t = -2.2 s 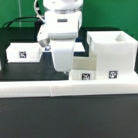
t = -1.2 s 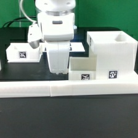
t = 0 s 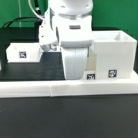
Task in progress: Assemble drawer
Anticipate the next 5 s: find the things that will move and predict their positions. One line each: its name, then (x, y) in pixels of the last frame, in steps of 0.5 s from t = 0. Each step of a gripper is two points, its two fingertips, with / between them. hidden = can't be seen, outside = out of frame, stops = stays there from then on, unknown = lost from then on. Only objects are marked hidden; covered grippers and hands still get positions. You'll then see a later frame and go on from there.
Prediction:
gripper: (69, 77)/(66, 61) (64, 78)/(62, 62) (60, 74)/(57, 59) (64, 75)/(62, 60) (69, 74)/(69, 59) (66, 75)/(65, 60) (61, 73)/(60, 58) (64, 71)/(64, 57) (64, 70)/(68, 55) (64, 71)/(65, 56) (64, 70)/(64, 54)

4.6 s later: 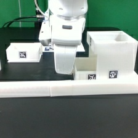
white drawer with knob: (88, 70) (88, 70) (92, 70) (96, 70) (96, 70) (96, 70) (96, 70) (96, 70) (101, 70) (103, 70) (103, 70)
gripper: (64, 71)/(64, 56) (64, 71)/(64, 55) (73, 71)/(73, 54) (79, 69)/(78, 52) (65, 68)/(65, 51) (61, 67)/(62, 51) (62, 68)/(64, 51) (66, 67)/(68, 51) (78, 67)/(80, 51) (74, 69)/(76, 52) (59, 63)/(63, 48)

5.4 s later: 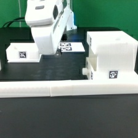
gripper: (59, 55)/(63, 41) (56, 56)/(65, 42) (44, 44)/(63, 35) (46, 42)/(67, 35) (41, 40)/(61, 38) (41, 44)/(61, 42) (37, 43)/(56, 42) (33, 45)/(51, 44) (33, 51)/(52, 50) (33, 54)/(51, 53) (41, 53)/(44, 53)

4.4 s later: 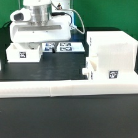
white drawer with knob: (24, 52) (26, 52) (27, 52) (28, 52) (41, 49) (43, 50) (48, 50) (53, 51) (58, 52) (60, 53) (62, 54)
gripper: (33, 54)/(52, 53) (39, 53)/(46, 53) (42, 53)/(43, 53) (43, 53)/(44, 53) (56, 48)/(58, 48) (56, 49)/(58, 48) (56, 45)/(57, 45) (55, 46)/(56, 46) (52, 48)/(52, 47) (51, 50)/(51, 49) (52, 51)/(52, 50)

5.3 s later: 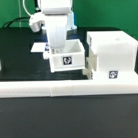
white drawer with knob: (66, 55) (69, 56) (73, 57) (75, 58) (76, 58) (79, 58) (79, 58) (80, 58) (80, 58) stops
gripper: (56, 52)/(56, 51) (60, 54)/(60, 53) (64, 55)/(64, 54) (66, 55)/(66, 54) (69, 55)/(69, 55) (69, 56)/(69, 55) (71, 56)/(71, 55) stops

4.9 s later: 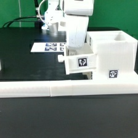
white drawer with knob: (81, 57) (80, 57) (80, 57) (80, 57) (80, 57) (80, 57) (80, 57) (80, 57) (81, 57) (86, 57) (92, 56)
gripper: (72, 56)/(72, 55) (72, 56)/(72, 55) (70, 56)/(70, 55) (71, 57)/(70, 53) (69, 46)/(68, 40) (50, 30)/(50, 25) (40, 48)/(40, 41) (39, 57)/(39, 48) (53, 64)/(52, 54) (54, 64)/(53, 54) (72, 65)/(68, 54)

